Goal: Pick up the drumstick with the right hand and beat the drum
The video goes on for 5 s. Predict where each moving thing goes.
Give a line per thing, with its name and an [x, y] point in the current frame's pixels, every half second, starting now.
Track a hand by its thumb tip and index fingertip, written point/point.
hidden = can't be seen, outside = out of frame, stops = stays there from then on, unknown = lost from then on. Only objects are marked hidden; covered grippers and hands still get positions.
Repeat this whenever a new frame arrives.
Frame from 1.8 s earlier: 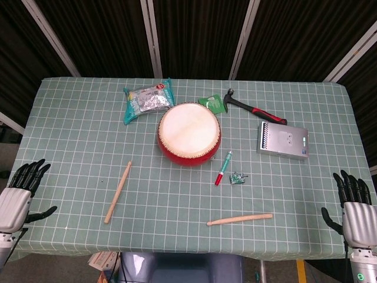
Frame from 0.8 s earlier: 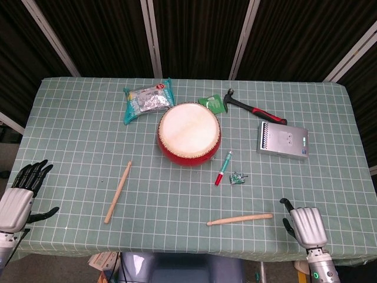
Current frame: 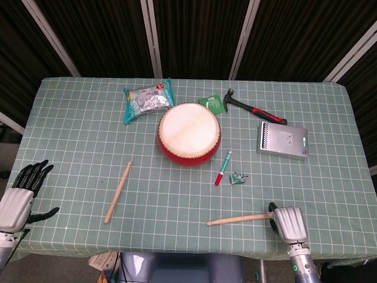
wooden drumstick: [240, 219] [240, 219] [240, 219] [240, 219] [239, 221] [237, 214] [266, 183] [266, 160] [249, 139] [239, 132] [230, 128]
right robot hand: [272, 220]/[270, 209] [265, 221]/[263, 210] [260, 221]/[258, 211] [257, 219]/[256, 210] [257, 221]/[256, 213] [256, 216]/[255, 209] [283, 190]/[285, 183] [284, 168]/[286, 160] [269, 144]/[270, 137] [258, 137]/[258, 130] [248, 134]/[249, 127]

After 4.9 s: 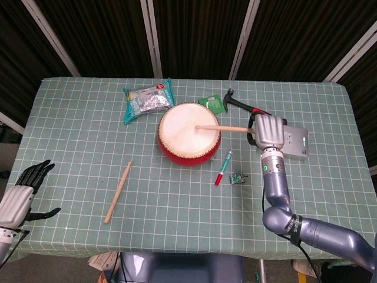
wooden drumstick: [232, 129] [222, 124] [216, 105] [216, 129] [220, 115] [225, 113] [225, 134] [232, 143] [253, 178] [252, 192] [252, 187]
right robot hand: [249, 134]/[250, 127] [240, 131]/[241, 124] [235, 117]/[237, 109] [237, 132]/[234, 124] [240, 121]/[240, 113] [244, 120]/[245, 113] [245, 136]/[244, 128] [252, 145]/[253, 138] [274, 184]/[275, 176] [272, 198]/[272, 190] [273, 199]/[271, 178]

